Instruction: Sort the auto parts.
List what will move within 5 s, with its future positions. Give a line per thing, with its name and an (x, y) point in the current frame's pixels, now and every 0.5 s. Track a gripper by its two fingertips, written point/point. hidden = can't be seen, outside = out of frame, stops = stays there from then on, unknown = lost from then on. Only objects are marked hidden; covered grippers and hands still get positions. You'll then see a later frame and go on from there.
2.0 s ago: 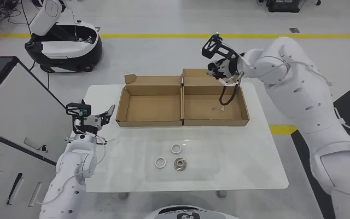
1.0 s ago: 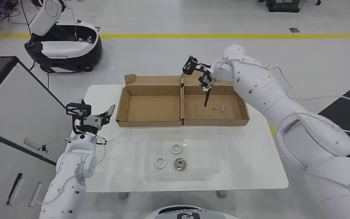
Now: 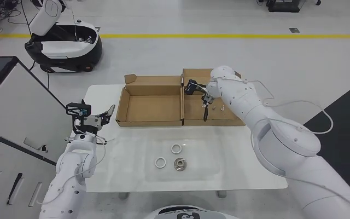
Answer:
robot's right gripper: (206, 103)/(206, 102) (207, 108)/(207, 107) (207, 109)/(207, 109) (204, 110)/(210, 101) (196, 97)/(210, 78) (196, 84)/(208, 64) (202, 88)/(209, 66) (219, 107)/(221, 80) (229, 113)/(228, 83) stops

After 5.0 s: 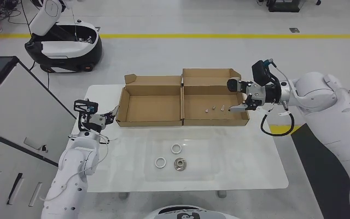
robot's left gripper: (86, 101)/(120, 108) (78, 104)/(114, 108) (77, 105)/(113, 106) (89, 97)/(125, 105) (123, 92)/(150, 116) (140, 94)/(162, 123) (148, 96)/(166, 128) (162, 106)/(173, 138) (175, 116)/(178, 150) (176, 126)/(174, 161) (178, 133)/(175, 161)

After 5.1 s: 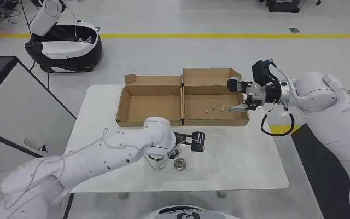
robot's left gripper: (178, 136)/(176, 158) (179, 139)/(178, 151) (177, 141)/(176, 149) (177, 141)/(175, 151) (178, 141)/(176, 154) (178, 142)/(176, 154) (178, 142)/(177, 151) (178, 144)/(177, 152) (177, 143)/(176, 152) (176, 148)/(176, 149) (180, 139)/(179, 139)

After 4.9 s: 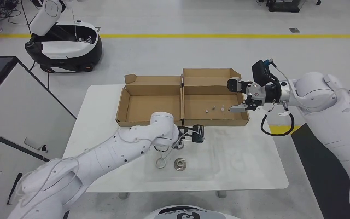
silver ring spacer: (179, 144) (174, 143) (170, 141) (165, 135) (161, 123) (139, 128) (121, 135) (115, 133) (108, 127) (102, 122) (89, 125)
robot's left gripper: (179, 140)/(179, 141) (176, 133)/(176, 134) (168, 131)/(168, 131) (169, 131)/(169, 132) (166, 113)/(166, 114) (146, 113)/(146, 114) (113, 126)/(113, 128) (122, 122)/(122, 123) (104, 113)/(104, 115) (93, 104)/(93, 105) (102, 112)/(102, 113)

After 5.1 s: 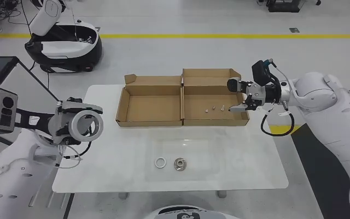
silver ring spacer: (86, 126) (75, 130) (75, 130) (105, 119) (144, 95) (166, 89) (172, 92) (172, 92) (171, 93) (170, 99) (168, 108)
robot's left gripper: (91, 111)/(91, 112) (80, 114)/(80, 115) (80, 114)/(80, 115) (107, 108)/(107, 109) (146, 79)/(146, 80) (168, 83)/(168, 84) (174, 84)/(174, 84) (171, 79)/(171, 79) (170, 89)/(170, 90) (167, 95)/(167, 95) (166, 105)/(166, 105)

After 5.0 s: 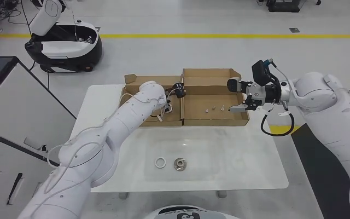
robot's left gripper: (166, 105)/(166, 105) (163, 98)/(170, 112) (162, 78)/(173, 102) (167, 75)/(178, 100) (167, 77)/(178, 104) (166, 82)/(177, 110) (160, 96)/(169, 127) (161, 102)/(169, 134) (165, 107)/(172, 140) (169, 114)/(174, 147) (171, 117)/(173, 150)

